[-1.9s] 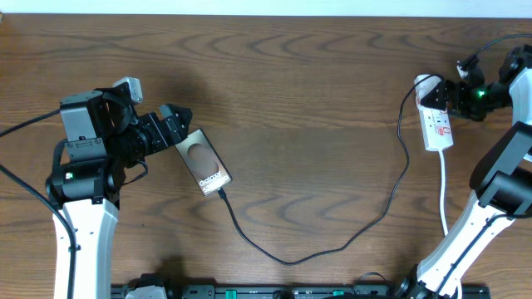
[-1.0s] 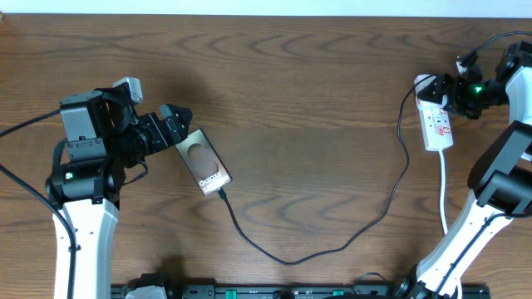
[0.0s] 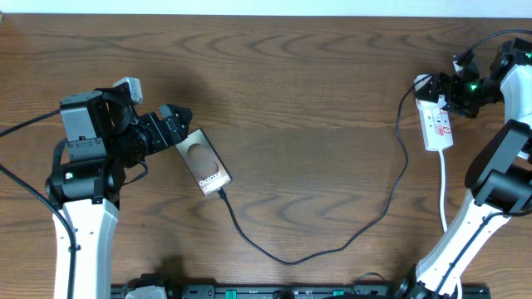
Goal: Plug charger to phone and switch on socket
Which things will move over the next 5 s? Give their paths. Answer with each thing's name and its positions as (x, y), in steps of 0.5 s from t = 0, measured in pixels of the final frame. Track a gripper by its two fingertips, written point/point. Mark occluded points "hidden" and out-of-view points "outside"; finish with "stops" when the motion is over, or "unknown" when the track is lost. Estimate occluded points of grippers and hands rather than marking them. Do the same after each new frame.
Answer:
robot's left gripper: (159, 123)/(190, 112) (159, 123)/(190, 112) (159, 123)/(190, 112) (159, 123)/(190, 112) (159, 124)/(190, 112) (159, 124)/(191, 112) (159, 124)/(191, 113) (159, 125)/(191, 113) (159, 125)/(191, 113) (159, 125)/(191, 113) (149, 146)/(186, 134)
robot's right gripper: (417, 94)/(443, 106) (417, 97)/(443, 108) (417, 95)/(442, 108) (413, 95)/(440, 108) (421, 97)/(448, 115) (439, 97)/(469, 117) (470, 110)/(513, 131) (495, 97)/outside stops

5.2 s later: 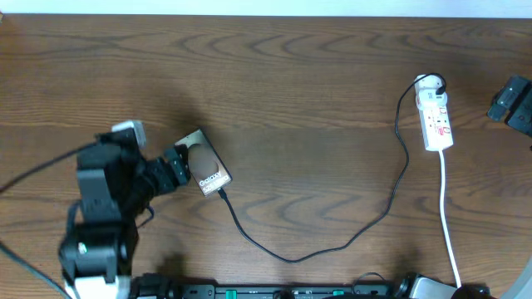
robot's left gripper: (147, 156)/(185, 147) (135, 143)/(178, 146) (131, 161)/(175, 163) (134, 169)/(176, 169) stops
robot's right gripper: (498, 97)/outside (498, 97)/outside (498, 97)/outside (498, 97)/outside (498, 97)/outside (498, 97)/outside (498, 97)/outside (469, 66)/(521, 87) (393, 118)/(436, 124) (386, 165)/(425, 171) (391, 167)/(435, 171)

